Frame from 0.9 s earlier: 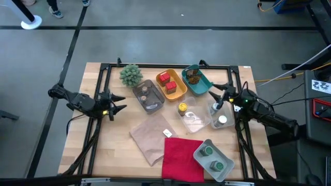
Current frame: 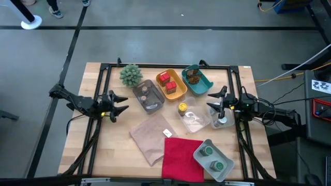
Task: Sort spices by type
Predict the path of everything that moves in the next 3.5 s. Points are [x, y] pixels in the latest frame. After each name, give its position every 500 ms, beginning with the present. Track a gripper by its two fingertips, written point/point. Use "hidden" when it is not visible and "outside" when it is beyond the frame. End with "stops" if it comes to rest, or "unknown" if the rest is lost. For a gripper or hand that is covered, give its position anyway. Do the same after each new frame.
robot's left gripper: [128, 99]/[129, 106] [129, 105]/[128, 113] [130, 102]/[130, 111] [131, 101]/[130, 109] stops

